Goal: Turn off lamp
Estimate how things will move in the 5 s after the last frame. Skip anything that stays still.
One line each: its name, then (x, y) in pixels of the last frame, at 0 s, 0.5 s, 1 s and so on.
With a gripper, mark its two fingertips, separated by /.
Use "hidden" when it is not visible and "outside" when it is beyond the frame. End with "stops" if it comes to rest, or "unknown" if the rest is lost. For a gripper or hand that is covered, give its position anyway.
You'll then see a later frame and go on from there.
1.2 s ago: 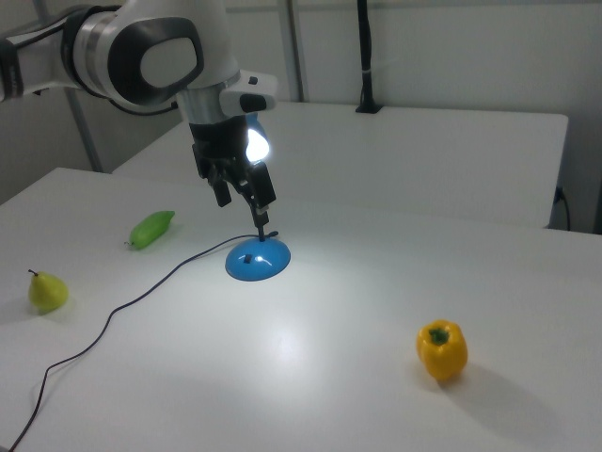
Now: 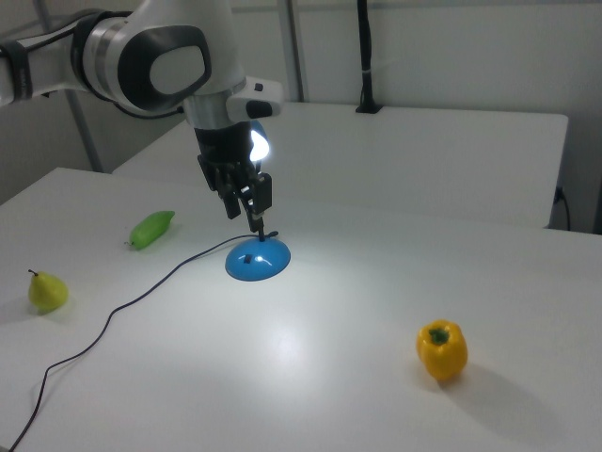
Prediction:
gripper: (266, 227)/(246, 216) (256, 227)/(256, 227) (277, 235)/(277, 235) (288, 251)/(288, 251) (288, 257)/(287, 257) (270, 254)/(270, 254) (264, 261)/(263, 261) (265, 261)/(265, 261) (263, 266)/(263, 266) stops

